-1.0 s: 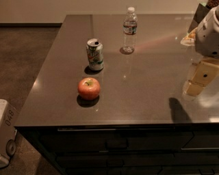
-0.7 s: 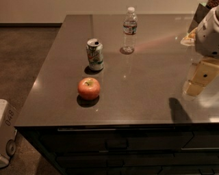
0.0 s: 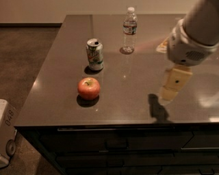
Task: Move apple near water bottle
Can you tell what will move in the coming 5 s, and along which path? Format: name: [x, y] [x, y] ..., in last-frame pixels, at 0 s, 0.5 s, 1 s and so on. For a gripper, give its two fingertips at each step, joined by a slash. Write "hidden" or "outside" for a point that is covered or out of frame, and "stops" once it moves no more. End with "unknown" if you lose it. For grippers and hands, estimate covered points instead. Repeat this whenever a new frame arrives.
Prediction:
red apple: [89, 89] [89, 89] [89, 89] [89, 89] [89, 89] [89, 89] [89, 89] [99, 78] [115, 62] [131, 51] [138, 48]
robot gripper: [164, 102]/[157, 50] [142, 108]/[135, 58] [124, 110]/[117, 63] [109, 110]/[104, 65] [99, 111]/[95, 67] [92, 109]/[89, 71] [92, 101]/[90, 79] [102, 90]/[100, 68] [116, 74]/[115, 53] [130, 63]/[130, 43] [136, 58]/[136, 41]

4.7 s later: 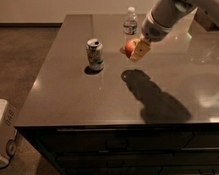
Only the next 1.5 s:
red apple: [135, 49] [140, 48] [140, 48] [138, 50]
robot gripper: [133, 60]/[133, 41] [137, 57]/[137, 41] [137, 56]/[137, 41] [135, 57]/[135, 43]

